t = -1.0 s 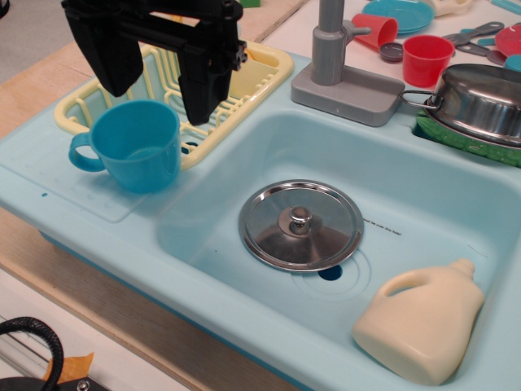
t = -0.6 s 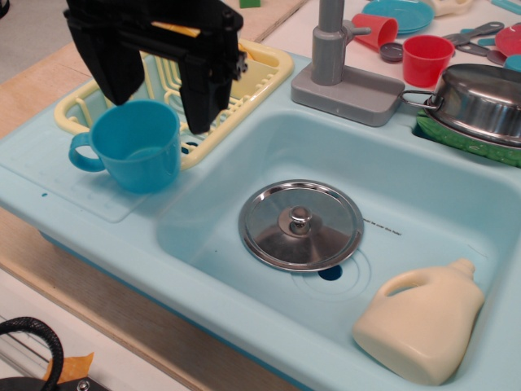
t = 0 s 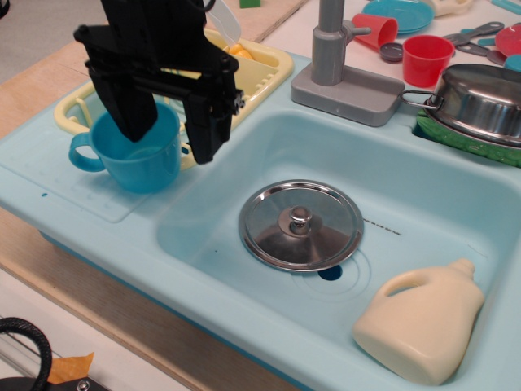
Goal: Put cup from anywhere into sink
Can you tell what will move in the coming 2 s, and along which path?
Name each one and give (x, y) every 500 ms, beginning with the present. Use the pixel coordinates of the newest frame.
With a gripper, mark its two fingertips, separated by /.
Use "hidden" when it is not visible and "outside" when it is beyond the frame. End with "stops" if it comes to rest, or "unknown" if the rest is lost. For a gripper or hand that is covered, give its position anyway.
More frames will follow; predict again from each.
blue plastic cup: (133, 147) (136, 148) (147, 155) (267, 164) (393, 244)
black robot gripper: (135, 140)/(204, 162) (149, 156)/(193, 178) (158, 156)/(186, 178) (286, 165)/(318, 188) (405, 209)/(440, 216)

